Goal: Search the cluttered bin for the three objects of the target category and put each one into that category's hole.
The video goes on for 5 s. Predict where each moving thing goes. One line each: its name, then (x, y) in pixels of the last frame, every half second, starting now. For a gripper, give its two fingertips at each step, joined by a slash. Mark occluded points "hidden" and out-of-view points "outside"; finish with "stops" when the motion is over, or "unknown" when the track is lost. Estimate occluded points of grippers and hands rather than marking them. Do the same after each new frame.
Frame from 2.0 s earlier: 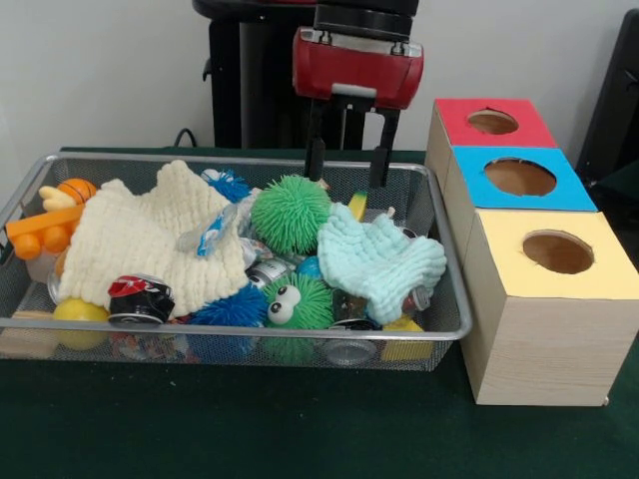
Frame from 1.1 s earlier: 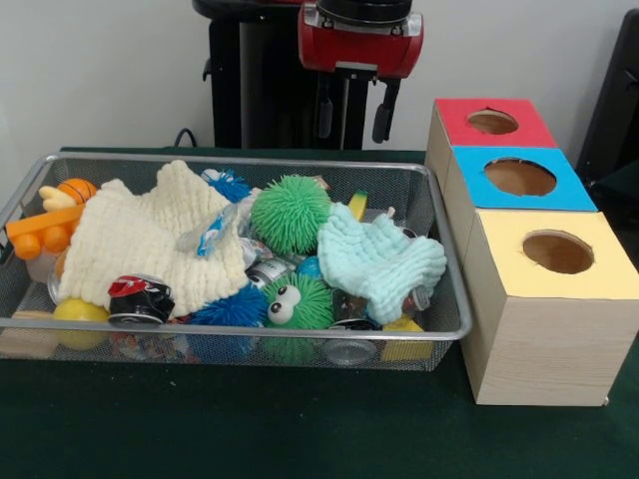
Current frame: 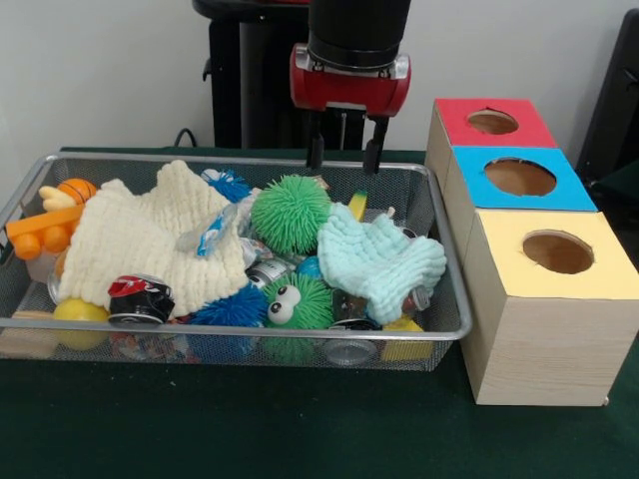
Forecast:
gripper: (356, 173)/(315, 169) (355, 193)/(315, 190) (358, 212)/(318, 209) (374, 220)/(335, 218) (376, 235)/(338, 233) (362, 257)/(325, 255) (355, 272)/(319, 270) (373, 276)/(338, 275) (373, 282)/(338, 281) (370, 289)/(334, 288) (370, 291)/(334, 289)

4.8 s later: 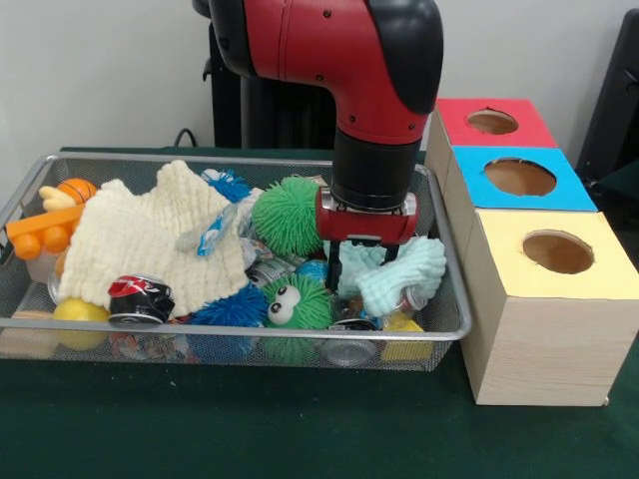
mint green cloth: (382, 264) (382, 264) (382, 264) (384, 266) (384, 266) (390, 261) (391, 250) (382, 239) (391, 195) (400, 156) (431, 137)
gripper: (370, 291)/(334, 289) (370, 291)/(334, 290) (370, 291)/(334, 290) (353, 291)/(353, 291) (353, 291)/(353, 291) (365, 270)/(365, 270) (377, 230)/(377, 230) (382, 203)/(382, 203) (389, 150)/(389, 150) (397, 98)/(397, 98) (431, 80)/(431, 80)

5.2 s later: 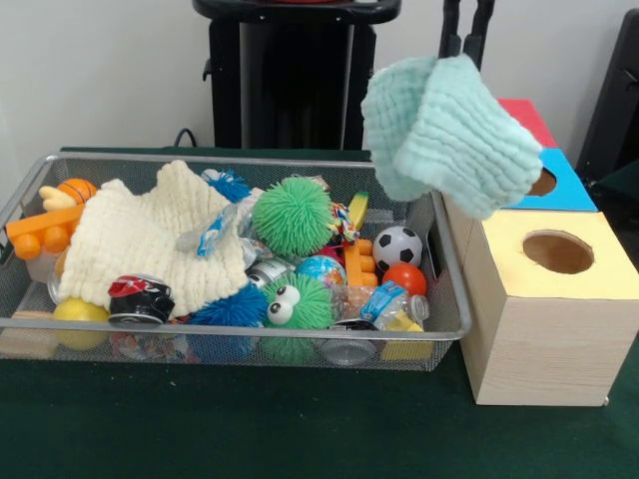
mint green cloth: (448, 135) (487, 135) (523, 136) (528, 159) (517, 189) (516, 197) (531, 194) (541, 195) (540, 203) (536, 226) (532, 235)
gripper: (451, 78)/(451, 78) (492, 77)/(492, 77) (533, 79)/(533, 79) (539, 106)/(539, 106) (517, 144)/(517, 144) (514, 149)/(514, 149) (552, 150)/(552, 150) (564, 153)/(564, 153) (555, 166)/(555, 166) (542, 199)/(542, 199) (531, 209)/(531, 209)

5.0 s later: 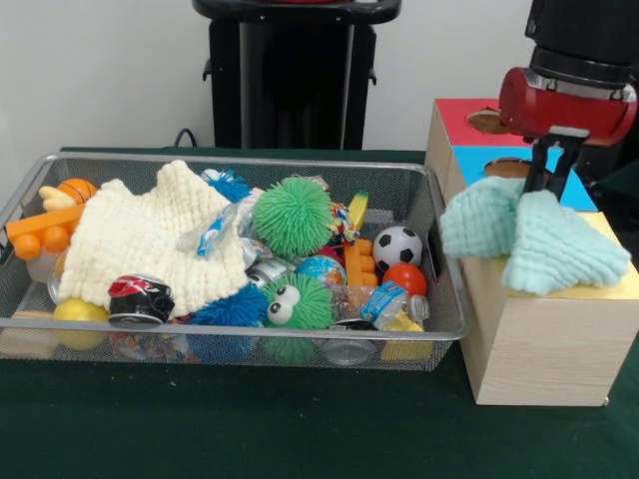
mint green cloth: (532, 235) (547, 232) (551, 247) (548, 257) (547, 266) (547, 268) (551, 266) (556, 261) (551, 253) (544, 238) (540, 224)
gripper: (531, 209)/(531, 209) (569, 211)/(569, 211) (580, 226)/(580, 226) (562, 244)/(562, 244) (543, 265)/(543, 265) (534, 272)/(534, 272) (546, 268)/(546, 268) (565, 253)/(565, 253) (556, 232)/(556, 232) (541, 204)/(541, 204) (540, 188)/(540, 188)

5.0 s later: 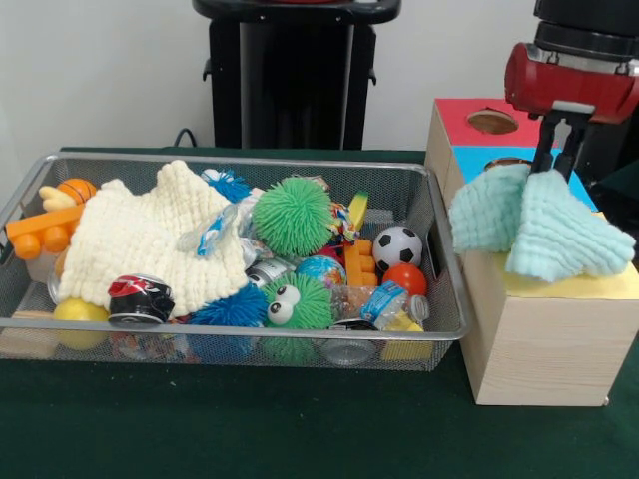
mint green cloth: (540, 224) (546, 216) (548, 214) (549, 215) (545, 234) (544, 237) (547, 238) (551, 241) (552, 244) stops
gripper: (539, 189)/(539, 189) (555, 182)/(555, 182) (562, 182)/(562, 182) (568, 187)/(568, 187) (557, 208)/(557, 208) (546, 240)/(546, 240) (553, 245)/(553, 245) (557, 255)/(557, 255) (555, 267)/(555, 267) (552, 273)/(552, 273) (551, 275)/(551, 275)

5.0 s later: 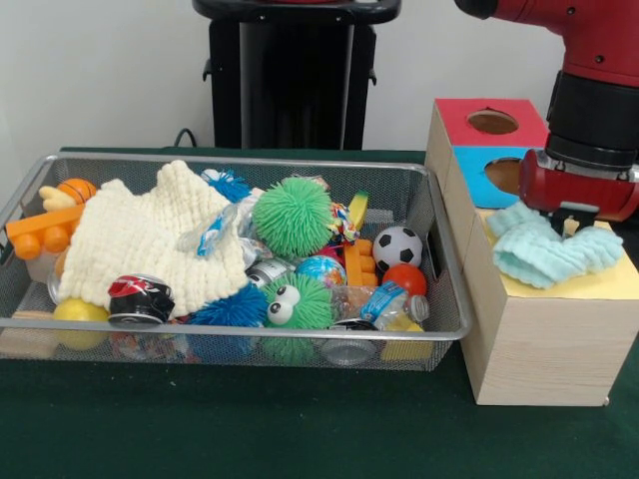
mint green cloth: (551, 246) (551, 246) (551, 246) (551, 246) (551, 246) (539, 238) (476, 149) (407, 136) (360, 167) (354, 191) (349, 324)
gripper: (551, 275)/(551, 275) (551, 275)/(551, 275) (551, 275)/(551, 275) (551, 275)/(551, 275) (551, 274)/(551, 274) (525, 215)/(525, 215) (482, 97)/(482, 97) (411, 74)/(411, 74) (357, 108)/(357, 108) (354, 130)/(354, 130) (402, 148)/(353, 141)

